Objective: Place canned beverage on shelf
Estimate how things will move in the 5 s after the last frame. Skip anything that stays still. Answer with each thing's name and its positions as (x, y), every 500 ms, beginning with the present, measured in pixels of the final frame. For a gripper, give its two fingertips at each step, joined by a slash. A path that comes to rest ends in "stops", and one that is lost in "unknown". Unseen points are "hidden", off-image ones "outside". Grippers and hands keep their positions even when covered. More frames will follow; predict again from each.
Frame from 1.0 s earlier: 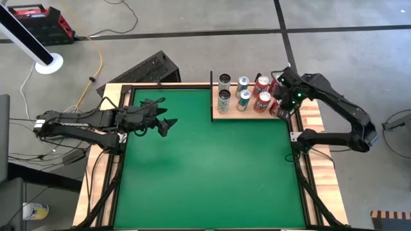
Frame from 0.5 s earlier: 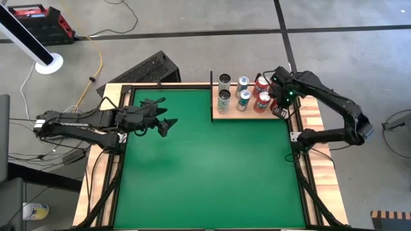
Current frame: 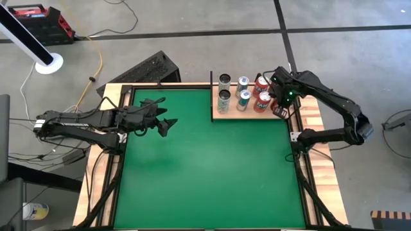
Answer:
robot's left gripper: (169, 109)/(178, 119) (169, 106)/(178, 117) (166, 100)/(172, 113) (166, 112)/(169, 123) (163, 117)/(164, 124) (164, 123)/(169, 131) (163, 116)/(167, 128) (165, 132)/(164, 146) stops
robot's right gripper: (280, 106)/(281, 106) (276, 108)/(276, 108) (247, 127)/(247, 127) (242, 134)/(242, 134) (253, 135)/(253, 135) (256, 138)/(256, 137) stops

